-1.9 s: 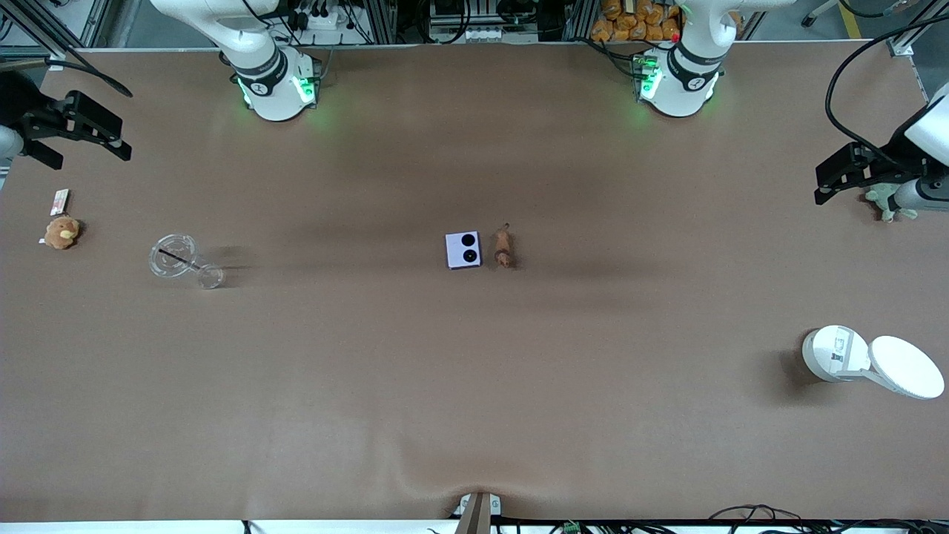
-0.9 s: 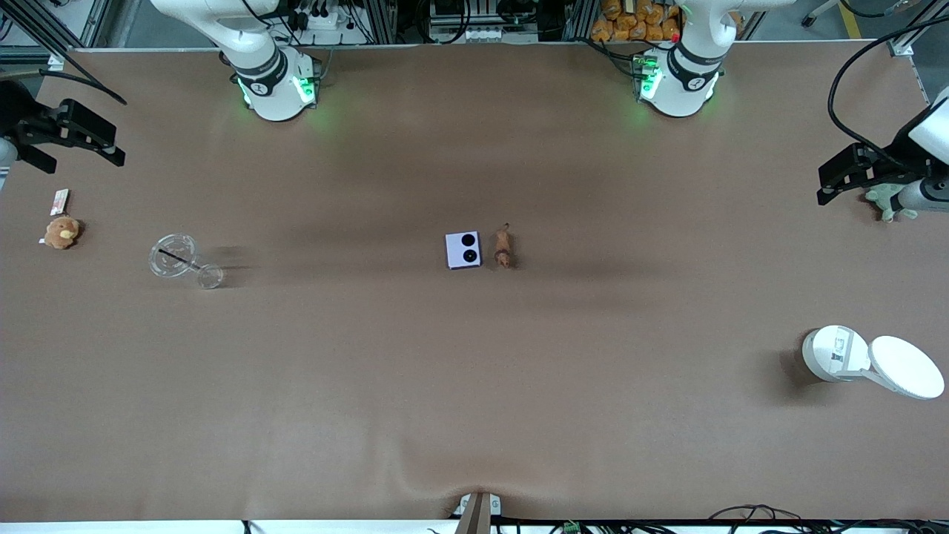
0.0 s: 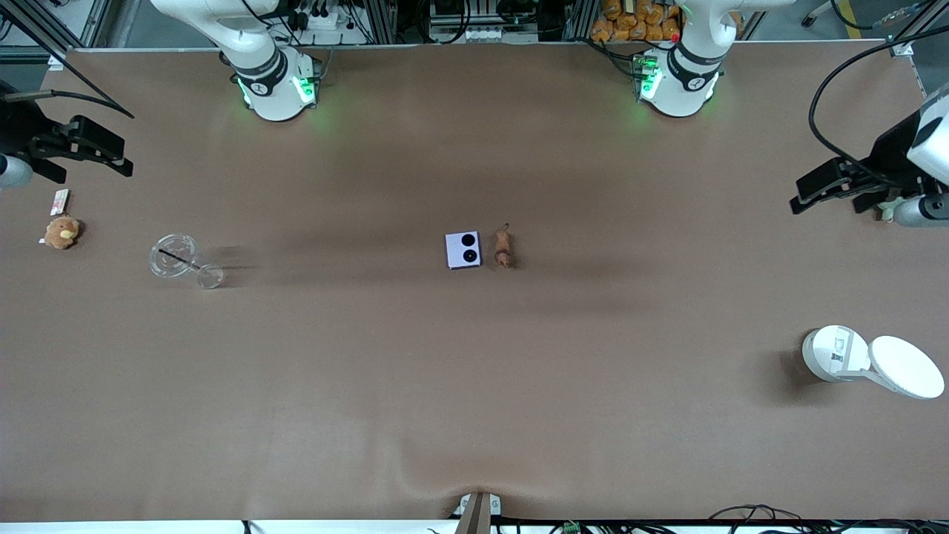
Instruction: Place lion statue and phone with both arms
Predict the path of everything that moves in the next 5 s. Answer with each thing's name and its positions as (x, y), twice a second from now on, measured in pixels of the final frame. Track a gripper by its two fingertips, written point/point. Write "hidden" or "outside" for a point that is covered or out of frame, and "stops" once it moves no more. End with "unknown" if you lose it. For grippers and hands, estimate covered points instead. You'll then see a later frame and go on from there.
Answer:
robot's left gripper: (794, 212)/(851, 211) (723, 219)/(766, 208) (615, 234)/(657, 214) (542, 222)/(588, 206) (521, 235)/(564, 225) (500, 235)/(542, 230) (480, 226)/(521, 226) (485, 230)/(525, 229) (480, 243)/(520, 244) (484, 246)/(521, 247) (495, 250)/(510, 250)
robot's right gripper: (68, 177)/(129, 171) (69, 176)/(130, 169) (68, 175)/(130, 169) (68, 175)/(129, 168) (68, 175)/(129, 168) (68, 175)/(129, 168) (69, 176)/(130, 170) (68, 177)/(129, 171) (69, 179)/(130, 173) (75, 183)/(134, 177) (90, 191)/(147, 185)

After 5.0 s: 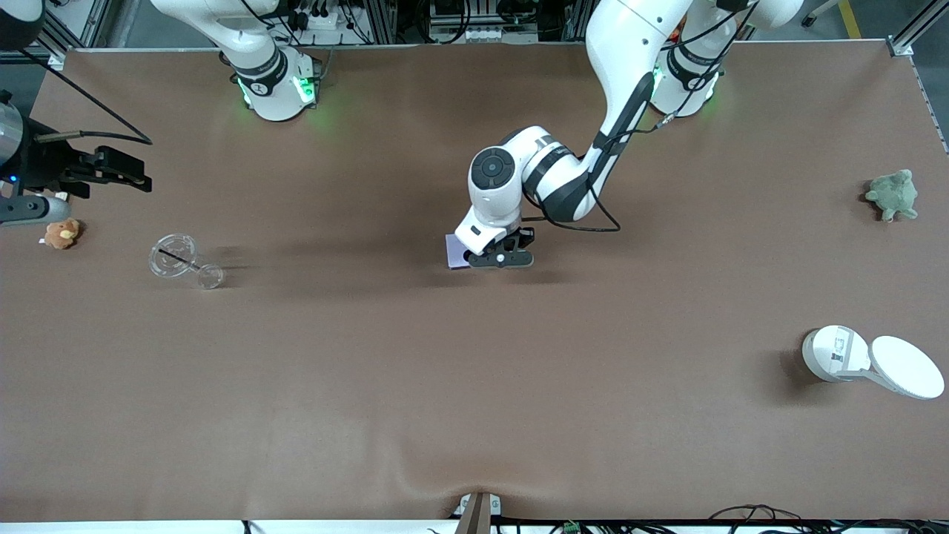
brown lion statue: hidden hidden (673, 306) (758, 314) (780, 325) (777, 340) (774, 356) (770, 365) stops
robot's left gripper: (495, 251)/(508, 250) (515, 259)/(529, 257) (655, 314)/(669, 307) (764, 329)/(780, 324) (777, 342)/(794, 341) (773, 356)/(789, 356) (768, 368)/(784, 368) (756, 373)/(788, 373) (758, 370)/(806, 370) (772, 341)/(828, 340) (792, 271)/(853, 268)
robot's right gripper: (91, 192)/(149, 186) (136, 208)/(190, 199) (220, 245)/(268, 231) (289, 268)/(333, 255) (378, 270)/(420, 264) (416, 268)/(454, 260) (435, 260)/(472, 252) (450, 255)/(485, 246) stops

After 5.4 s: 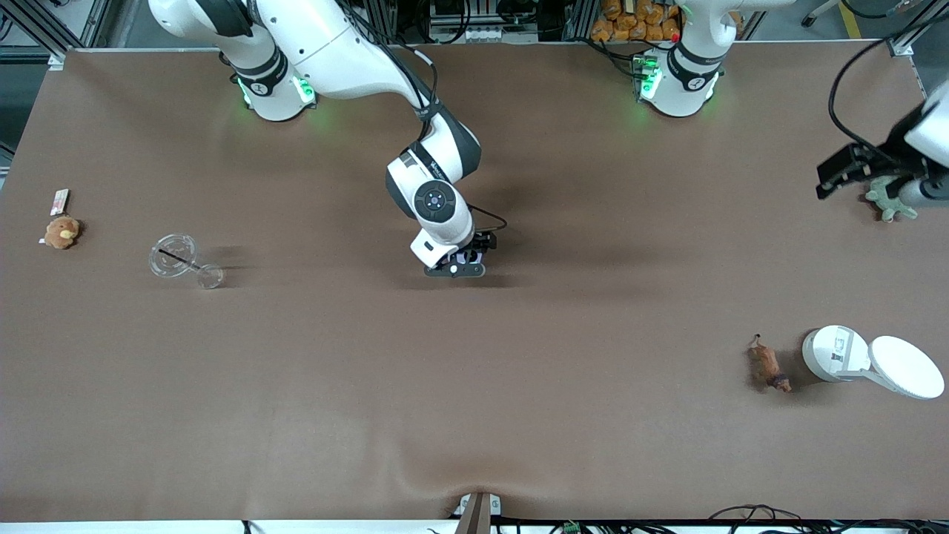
lavender flip phone: (463, 249) (450, 254) (438, 259) (402, 267) (323, 280) (284, 274) stops
robot's left gripper: (820, 198)/(884, 197) (805, 169)/(872, 175) (807, 170)/(874, 176) (796, 172)/(860, 175) (794, 168)/(857, 172) stops
robot's right gripper: (447, 249)/(483, 248) (447, 249)/(482, 249) (443, 250)/(475, 251) (384, 267)/(418, 271) (304, 279)/(339, 282) (268, 272)/(300, 275) (259, 272)/(289, 275) (261, 270)/(292, 273) (258, 273)/(293, 276) (244, 291)/(283, 293) (173, 303)/(224, 301)

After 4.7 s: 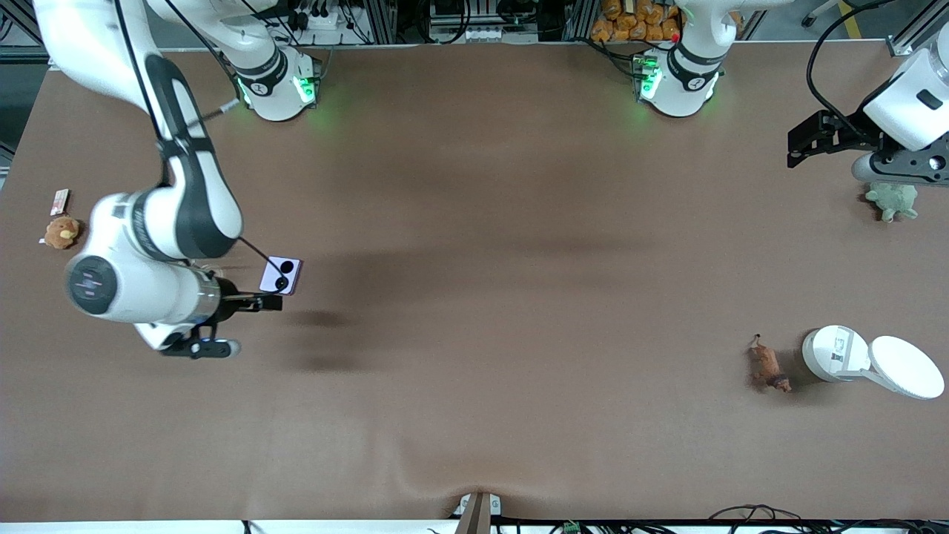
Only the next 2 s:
robot's right gripper: (235, 304)/(277, 305) (139, 291)/(193, 290) (49, 184)/(108, 184) (59, 155)/(118, 156) (49, 159)/(111, 162)

